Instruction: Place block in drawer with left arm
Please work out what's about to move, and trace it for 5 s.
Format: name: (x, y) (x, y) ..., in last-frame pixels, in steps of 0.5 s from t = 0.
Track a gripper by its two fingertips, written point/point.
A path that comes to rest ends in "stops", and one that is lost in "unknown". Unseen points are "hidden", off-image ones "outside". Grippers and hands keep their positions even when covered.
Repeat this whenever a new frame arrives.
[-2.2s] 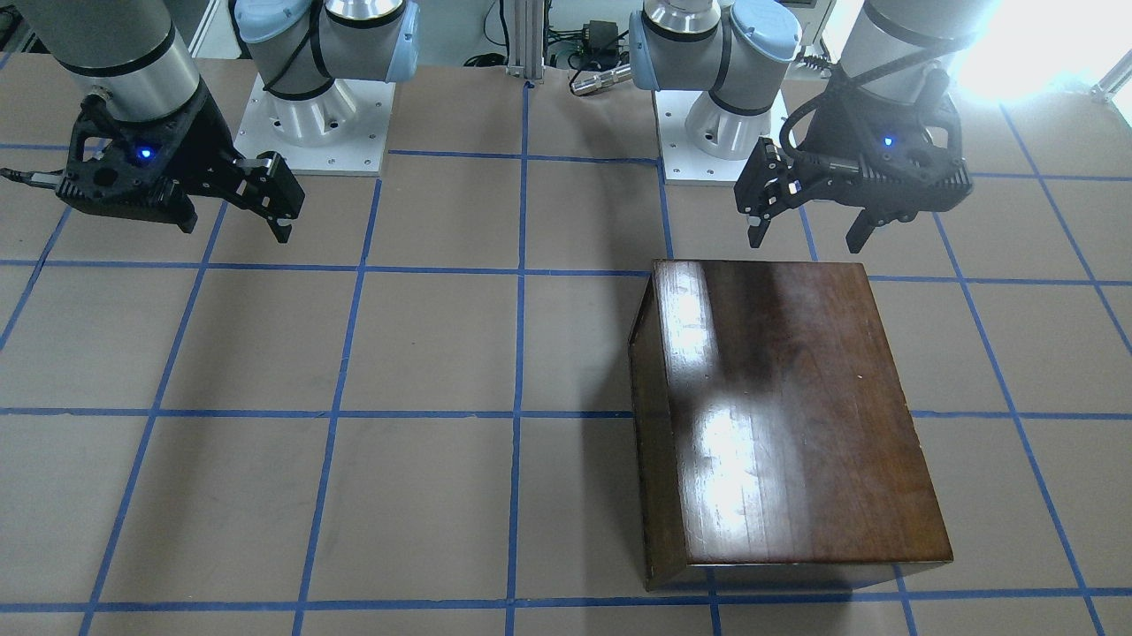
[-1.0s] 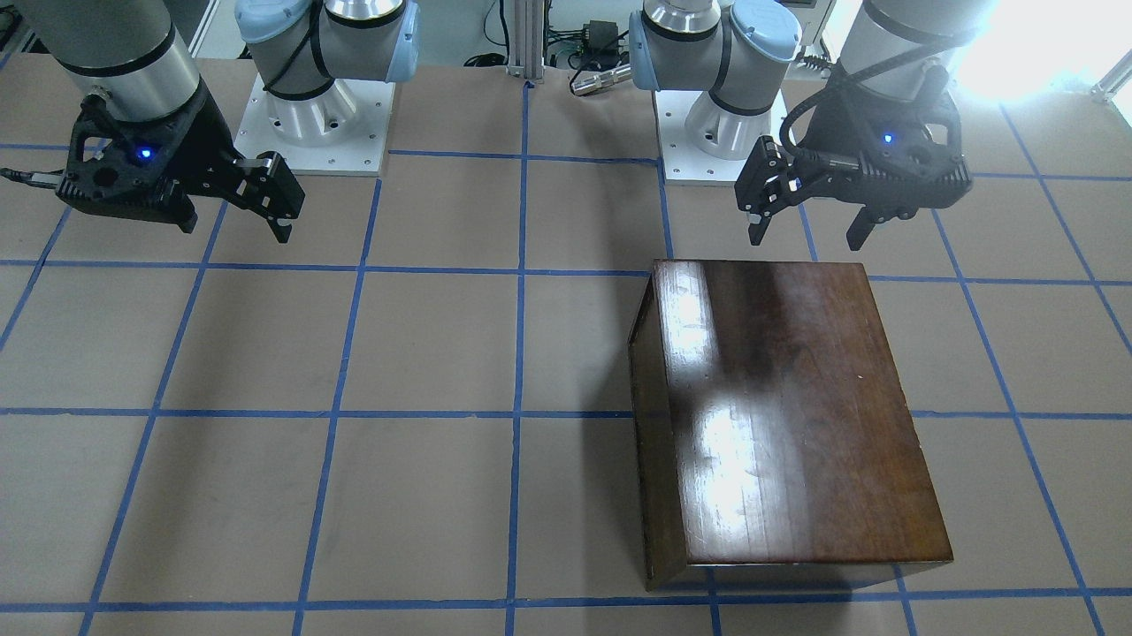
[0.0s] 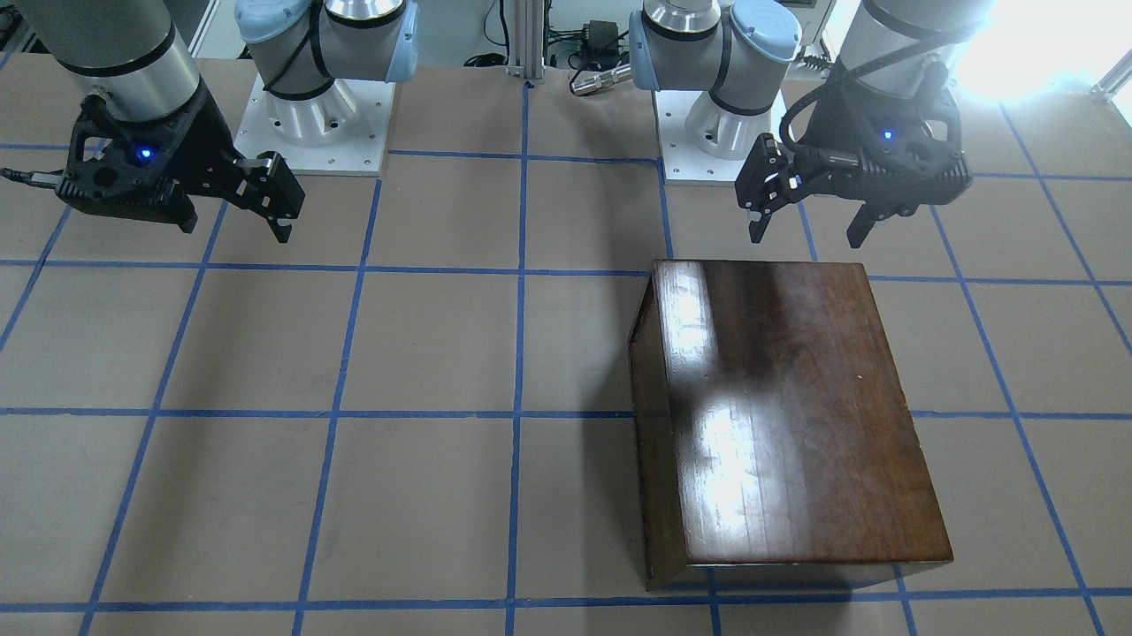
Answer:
robot's left gripper: (845, 243)/(755, 238) (845, 243)/(755, 238) (845, 245)/(756, 240) (897, 261)/(809, 259) (981, 319)/(899, 316) (1020, 383)/(947, 374) (1008, 412)/(947, 393) (976, 420)/(925, 403) (942, 421)/(899, 407) (933, 424)/(891, 414) (927, 424)/(886, 417)

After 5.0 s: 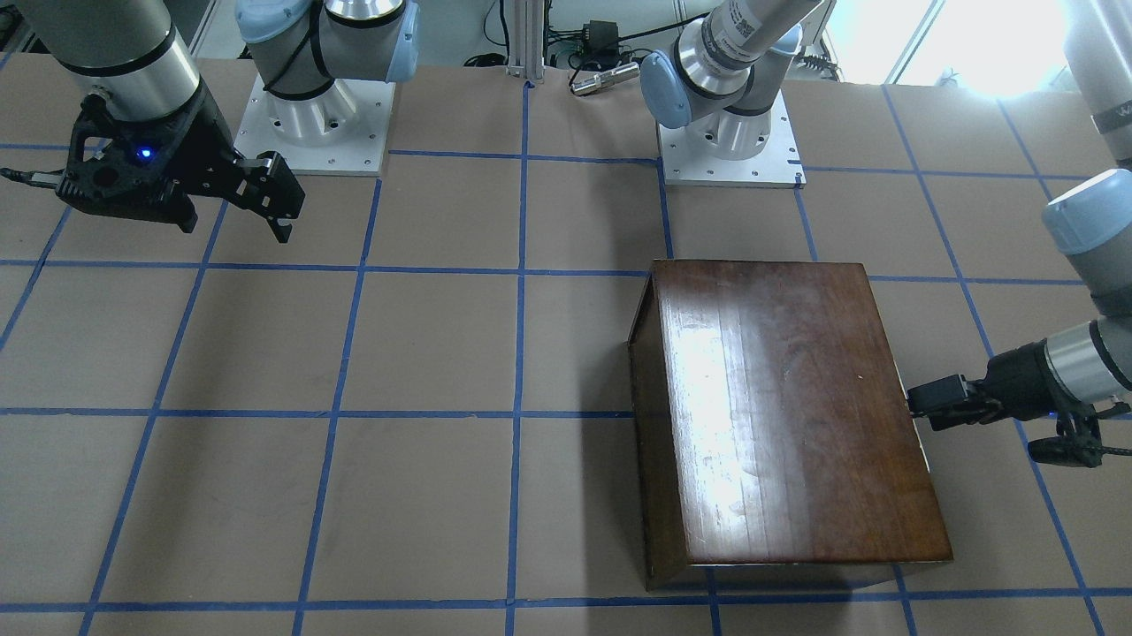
light wooden drawer: hidden hidden (844, 419) (848, 419) (855, 419) (862, 419) (870, 419) (878, 419) (885, 419) (892, 419) (895, 419)
robot's left gripper: (927, 424)/(886, 417) (938, 422)/(895, 416) (955, 420)/(911, 416) (978, 421)/(931, 417) (988, 418)/(939, 415) (997, 418)/(947, 415) (1009, 416)/(957, 413) (1018, 414)/(967, 411) (1030, 412)/(976, 409) stops

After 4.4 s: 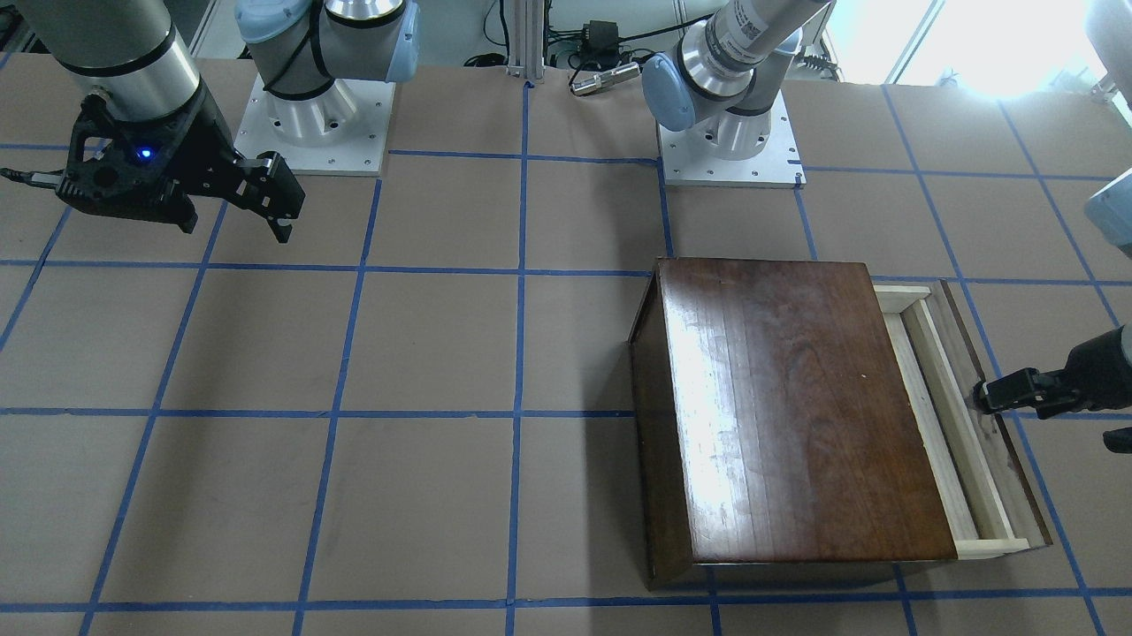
light wooden drawer: (891, 419) (895, 419) (902, 418) (919, 415) stops
robot's left gripper: (1034, 413)/(980, 410) (1037, 413)/(984, 411) (1046, 408)/(994, 407) (1064, 398)/(1013, 399) (1068, 398)/(1012, 400) (1086, 396)/(1029, 398) outside/(1094, 420) outside outside outside outside

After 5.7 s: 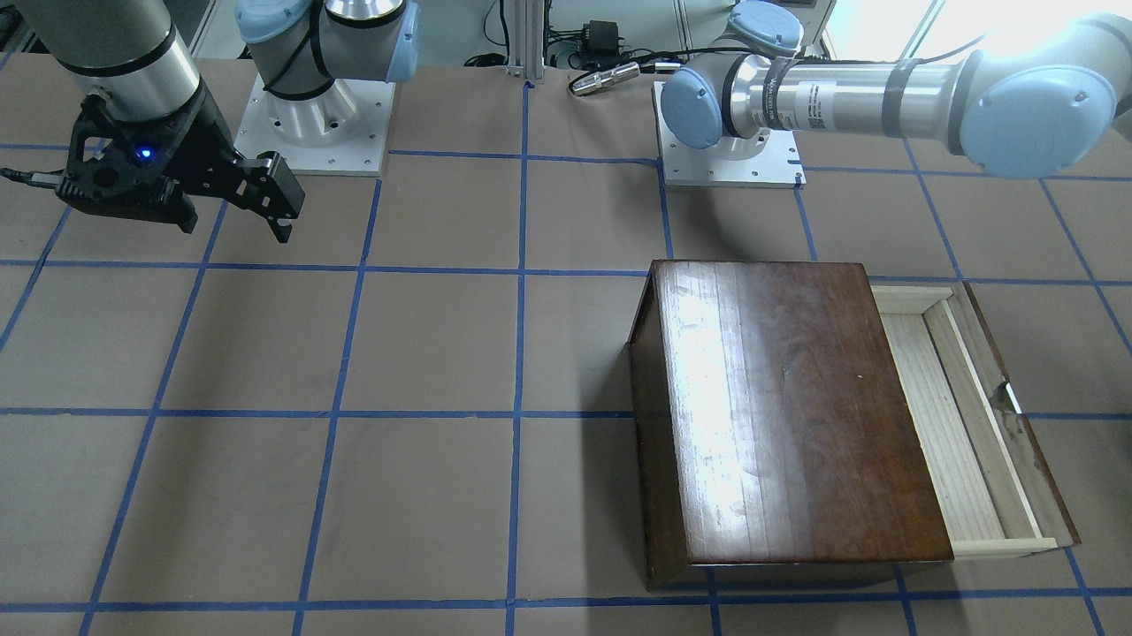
yellow block: hidden hidden hidden hidden hidden hidden hidden hidden (989, 395) (969, 404) (949, 413)
robot's left gripper: outside outside outside outside outside outside outside/(1130, 372) (1072, 391)/(1028, 391) (1013, 410)/(970, 411) (982, 414)/(941, 415) (968, 414)/(924, 415)

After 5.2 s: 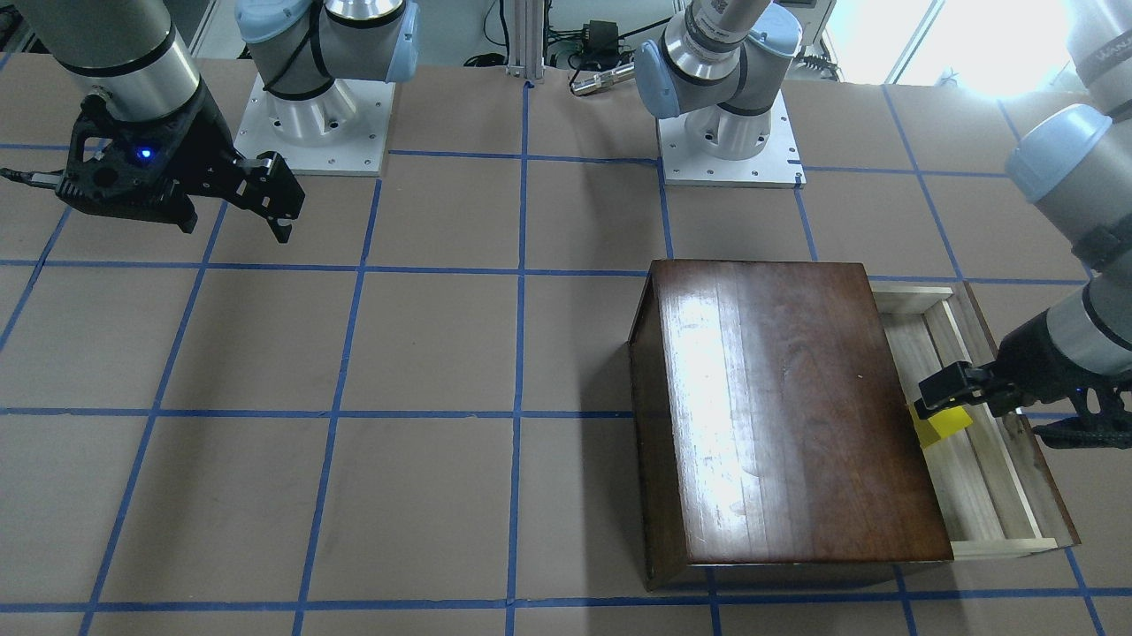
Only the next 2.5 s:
robot's left gripper: (986, 410)/(920, 412) (1009, 375)/(938, 377) (996, 285)/(917, 283) (929, 266)/(845, 264) (851, 262)/(764, 262) (840, 259)/(753, 257)

